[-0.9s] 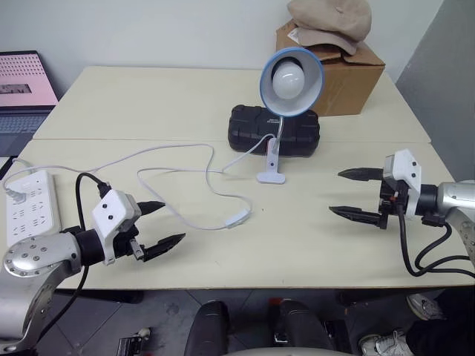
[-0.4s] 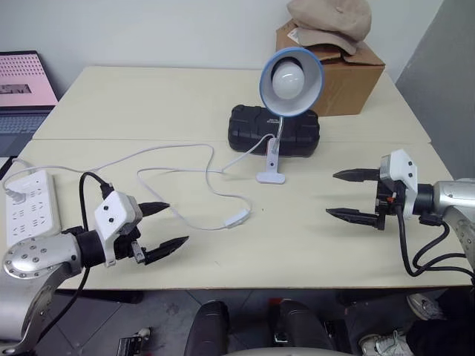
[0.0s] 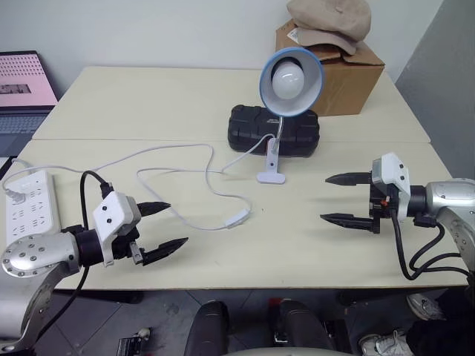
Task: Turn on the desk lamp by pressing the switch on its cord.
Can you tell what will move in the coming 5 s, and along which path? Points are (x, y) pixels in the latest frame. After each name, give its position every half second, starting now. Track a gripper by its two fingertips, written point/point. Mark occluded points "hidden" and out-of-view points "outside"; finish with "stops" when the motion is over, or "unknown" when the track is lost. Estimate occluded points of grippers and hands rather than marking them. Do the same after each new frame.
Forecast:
white inline cord switch: (237, 218) (237, 218) (237, 218) (237, 218) (238, 219) (231, 210) stops
left gripper: (171, 205)/(189, 238) (191, 208)/(204, 243) (218, 210)/(226, 243) (230, 215)/(235, 233) (230, 219)/(235, 229) (223, 210)/(228, 219) (221, 206)/(225, 215) stops
right gripper: (325, 180)/(320, 216) (319, 185)/(315, 222) (320, 195)/(314, 232) (321, 197)/(313, 236) (317, 192)/(310, 230) (258, 192)/(252, 230) (231, 193)/(228, 229) (230, 196)/(229, 226) (233, 202)/(233, 215) (236, 201)/(236, 216) (243, 184)/(243, 221)

